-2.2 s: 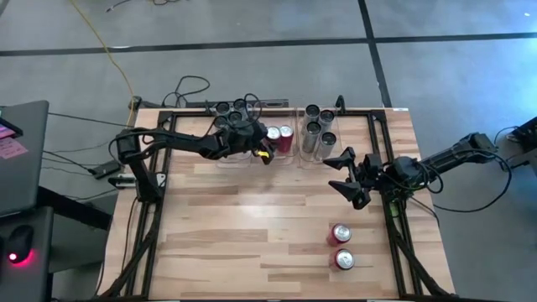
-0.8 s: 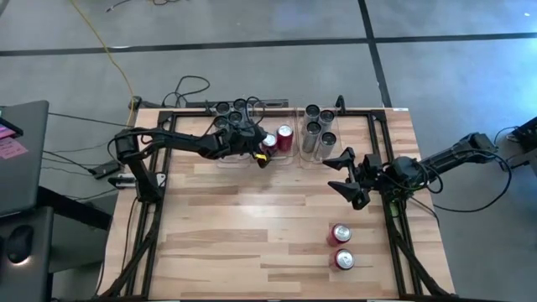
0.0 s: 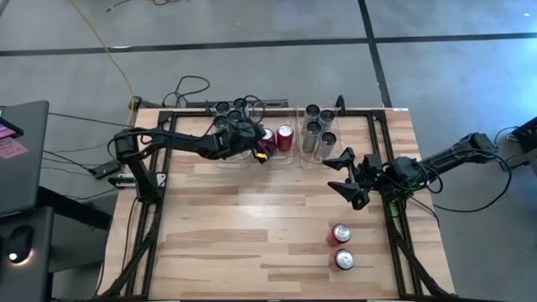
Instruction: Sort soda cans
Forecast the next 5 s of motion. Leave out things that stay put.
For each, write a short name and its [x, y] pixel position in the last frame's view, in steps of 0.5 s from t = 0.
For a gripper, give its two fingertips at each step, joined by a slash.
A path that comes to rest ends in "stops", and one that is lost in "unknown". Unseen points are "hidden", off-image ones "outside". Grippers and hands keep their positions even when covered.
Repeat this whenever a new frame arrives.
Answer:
robot's left gripper: [262, 126]/[273, 142] [265, 122]/[275, 139] [263, 126]/[272, 145] [254, 147]/[261, 167] [253, 158]/[259, 179] [256, 154]/[262, 176] [256, 155]/[262, 177] [251, 154]/[256, 177] [247, 153]/[252, 175] stops
robot's right gripper: [328, 183]/[323, 162] [328, 183]/[323, 162] [328, 183]/[323, 162] [321, 199]/[317, 179] [324, 209]/[334, 198] [334, 233]/[348, 222] [333, 240]/[348, 228] [327, 239]/[340, 227] [325, 235]/[336, 223] [314, 221]/[326, 209] [288, 186]/[298, 175]

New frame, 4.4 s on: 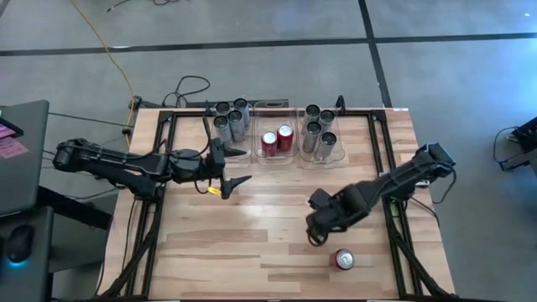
robot's left gripper: [247, 153]/[252, 175] [246, 152]/[251, 175] [243, 149]/[250, 172] [243, 149]/[250, 171] [243, 149]/[250, 171] [243, 149]/[250, 171] [240, 147]/[248, 169] [219, 138]/[230, 158] [203, 133]/[217, 151] stops
robot's right gripper: [317, 224]/[329, 213] [293, 196]/[303, 184] [283, 146]/[294, 138] [285, 148]/[296, 140] [283, 150]/[294, 142] [278, 146]/[292, 136] [271, 145]/[285, 132] [261, 151]/[268, 140] [261, 146]/[262, 146] [263, 148]/[263, 148] [265, 143]/[265, 143]

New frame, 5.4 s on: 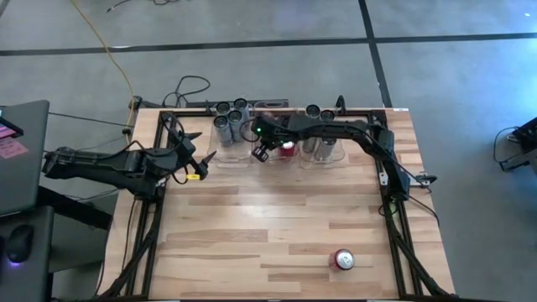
red soda can: [268, 125] [268, 126] [268, 127] [268, 124] [268, 124] [268, 124] [269, 142] [270, 184] [272, 197] [272, 206] [272, 206]
red soda can: hidden [284, 130] [284, 130] hidden [284, 130] [284, 130] [285, 148] [289, 190] hidden hidden [291, 217]
red soda can: [287, 147] [286, 146] [286, 146] [286, 146] [286, 146] hidden hidden hidden hidden [293, 238] [293, 238]
clear plastic bin: [275, 133] [275, 133] [275, 133] [275, 133] [275, 134] [275, 134] [276, 151] [279, 194] [281, 207] [282, 216] [282, 216]
robot's right gripper: [264, 143]/[264, 143] [257, 131]/[258, 129] [264, 124]/[269, 118] [266, 161]/[268, 153] [270, 163]/[274, 148] [271, 165]/[272, 162] [275, 186]/[275, 186] [279, 229]/[279, 229] [273, 240]/[274, 229] [289, 215]/[299, 199] [284, 218]/[301, 203]

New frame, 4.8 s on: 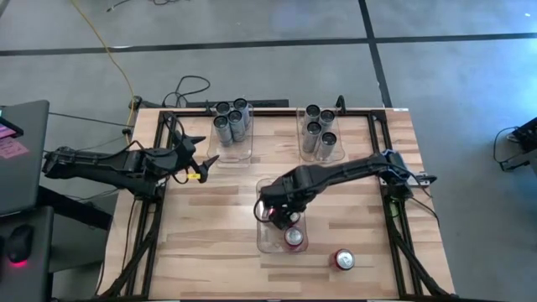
robot's left gripper: [206, 137]/[219, 155] [206, 136]/[219, 154] [206, 136]/[219, 154] [206, 136]/[219, 154] [206, 136]/[219, 154] [206, 136]/[219, 154] [208, 138]/[220, 157] [209, 137]/[220, 156] [215, 140]/[226, 159] [226, 153]/[232, 175] [237, 155]/[242, 177]
robot's right gripper: [285, 218]/[301, 203] [280, 220]/[297, 206] [269, 223]/[284, 207] [270, 223]/[283, 205] [284, 218]/[300, 201] [283, 222]/[299, 205] [285, 222]/[298, 206] [285, 220]/[295, 207] [281, 212]/[292, 198] [297, 196]/[310, 184] [332, 195]/[346, 186]

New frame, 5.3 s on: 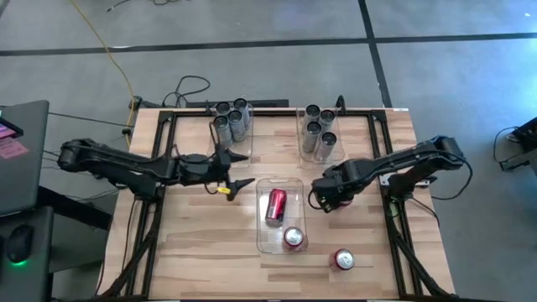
red soda can: [276, 206] [276, 206] [276, 206] [276, 206] [276, 205] [277, 204] [271, 205] [259, 207] hidden hidden [306, 189]
red soda can: [293, 238] [293, 238] [293, 238] [293, 238] [291, 237] [289, 236] [279, 236] [261, 237] stops
clear plastic bin: [282, 216] [282, 216] [282, 216] [282, 216] [281, 214] [279, 212] [273, 212] [262, 214] stops
robot's left gripper: [249, 158]/[255, 178] [264, 167]/[271, 185] [270, 178]/[281, 193] [267, 196]/[282, 207] [268, 196]/[284, 206] [269, 190]/[285, 200] [264, 191]/[280, 203] [264, 194]/[275, 205] [278, 181]/[288, 195] [290, 175]/[301, 191] [300, 167]/[312, 187]
robot's right gripper: [334, 202]/[348, 193] [334, 206]/[351, 194] [330, 194]/[348, 185] [331, 190]/[347, 178] [335, 196]/[350, 183] [334, 198]/[349, 184] [335, 202]/[349, 187] [336, 202]/[349, 188] [335, 201]/[349, 187] [323, 201]/[336, 185] [305, 205]/[315, 185]

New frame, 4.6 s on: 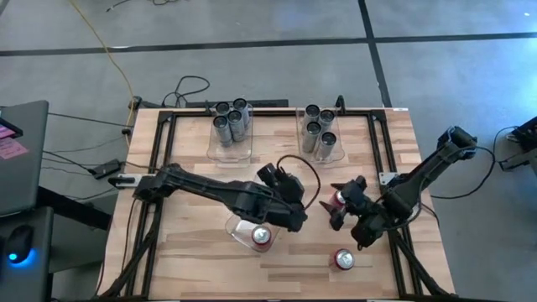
red soda can: hidden [306, 189] [309, 192] [313, 196] [316, 200] [309, 192] [301, 184] [294, 178] [294, 179] [292, 178] hidden
robot's left gripper: [290, 173]/[301, 190] [303, 169]/[314, 190] [313, 178]/[318, 204] [327, 190]/[329, 216] [324, 184]/[326, 208] [295, 163]/[301, 192] [282, 160]/[284, 186] [292, 162]/[291, 188] [296, 163]/[296, 187] [292, 163]/[293, 182] [264, 154]/[269, 172]
robot's right gripper: [319, 202]/[331, 185] [304, 204]/[313, 183] [298, 210]/[300, 184] [304, 218]/[301, 190] [301, 215]/[299, 195] [291, 195]/[294, 178] [290, 187]/[294, 172] stops

